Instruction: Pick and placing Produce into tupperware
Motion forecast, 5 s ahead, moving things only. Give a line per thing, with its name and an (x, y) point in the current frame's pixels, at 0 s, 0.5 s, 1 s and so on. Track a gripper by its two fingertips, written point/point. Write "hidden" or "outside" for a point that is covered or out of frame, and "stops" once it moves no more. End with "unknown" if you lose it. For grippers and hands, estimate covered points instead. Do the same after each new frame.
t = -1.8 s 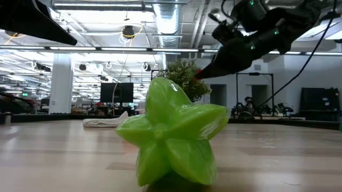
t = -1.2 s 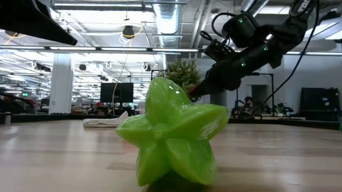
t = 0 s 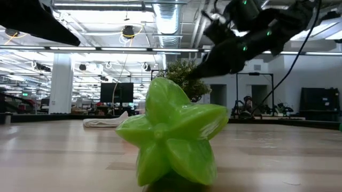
robot's left gripper: (80, 43)/(78, 42) (88, 56)/(88, 52) (88, 55)/(84, 48) (65, 52)/(35, 28) (56, 94)/(5, 79) (42, 87)/outside (31, 107)/outside (15, 120)/outside (12, 157)/outside (6, 158)/outside (32, 146)/outside
robot's right gripper: (187, 77)/(186, 77) (210, 35)/(203, 38) (246, 21)/(230, 27) (272, 12)/(248, 21) (273, 13)/(249, 23) (274, 15)/(250, 24) (273, 14)/(250, 24) (267, 17)/(245, 26) stops

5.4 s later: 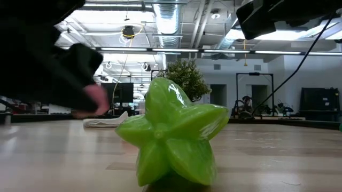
round pink fruit: (90, 101) (144, 63) hidden hidden hidden hidden hidden hidden hidden hidden hidden
robot's left gripper: (111, 109)/(98, 112) (157, 66)/(155, 68) (175, 81)/(175, 82) (169, 91)/(171, 90) (164, 97)/(165, 97) (162, 99)/(164, 98) (164, 95)/(162, 93) (141, 84)/(133, 80) (114, 85)/(106, 83) (94, 96)/(84, 92) (89, 85)/(73, 81)
robot's right gripper: (268, 19)/(246, 28) (270, 24)/(248, 32) (276, 39)/(253, 46) (276, 41)/(254, 47) (276, 41)/(254, 47) (276, 40)/(254, 47) (268, 59)/(252, 64) (297, 57)/(283, 61) (310, 57)/(305, 70) (307, 58)/(310, 64) outside

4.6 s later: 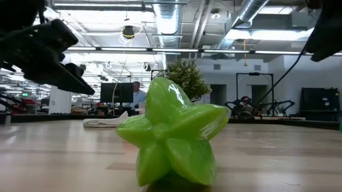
robot's left gripper: (94, 93)/(84, 89) (87, 85)/(69, 81) (80, 82)/(58, 78) (75, 79)/(51, 73) (74, 79)/(50, 73) (74, 78)/(50, 72) (74, 78)/(49, 72) (66, 77)/(37, 70) stops
robot's right gripper: (309, 54)/(313, 60) outside outside (341, 75)/outside outside outside outside outside outside outside outside

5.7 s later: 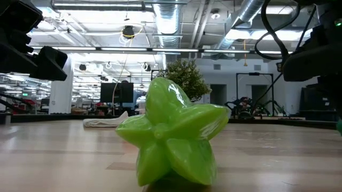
dark green vegetable: (340, 126) (311, 109) (275, 86) (214, 75) (189, 80) (183, 88) hidden hidden hidden hidden hidden
robot's left gripper: (65, 77)/(37, 71) (65, 77)/(37, 71) (65, 77)/(37, 71) (68, 78)/(44, 70) (74, 77)/(58, 68) (82, 71)/(72, 62) (86, 69)/(79, 61) (87, 65)/(82, 55) (87, 64)/(82, 53) (87, 65)/(82, 55) (90, 64)/(78, 57)
robot's right gripper: outside outside (264, 97)/(278, 100) (203, 78)/(214, 80) (180, 80)/(188, 80) (172, 86)/(180, 86) (173, 96)/(181, 96) (174, 101)/(181, 101) (173, 103)/(181, 102) (178, 90)/(185, 90) (228, 61)/(227, 62)

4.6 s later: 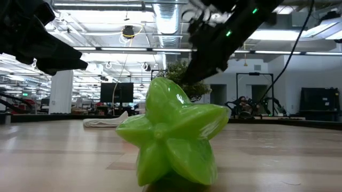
robot's left gripper: (87, 64)/(81, 56) (91, 65)/(77, 58) (100, 69)/(86, 63) (126, 96)/(117, 95) (139, 120)/(133, 120) (140, 120)/(135, 120) (142, 124)/(137, 125) (141, 126)/(136, 128) (140, 125)/(138, 127) (143, 119)/(141, 120) (155, 86)/(156, 86)
robot's right gripper: (182, 83)/(189, 83) (241, 59)/(240, 59) (296, 57)/(290, 56) (324, 36)/(312, 43) (327, 36)/(313, 44) (327, 37)/(314, 45) (327, 36)/(314, 45) (327, 36)/(314, 45) (328, 37)/(314, 46) (329, 39)/(315, 48) (326, 60)/(313, 67)

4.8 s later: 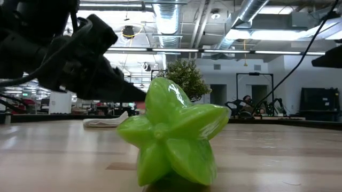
pinkish-red fruit: (145, 102) (158, 83) hidden hidden hidden hidden hidden hidden hidden hidden hidden
robot's left gripper: (150, 101)/(148, 100) (162, 75)/(164, 74) (160, 90)/(163, 89) (158, 95)/(161, 94) (158, 95)/(163, 94) (163, 81)/(163, 76) (121, 69)/(97, 57) (98, 81)/(75, 75) (95, 86)/(74, 80) stops
robot's right gripper: (327, 55)/(314, 62) (326, 60)/(313, 67) (326, 60)/(313, 67) (326, 60)/(313, 67) (327, 61)/(314, 68) (297, 69)/(289, 75) (242, 64)/(239, 71) (199, 106)/(203, 105) (180, 125)/(186, 123) (184, 129)/(189, 128) (185, 129)/(188, 128)

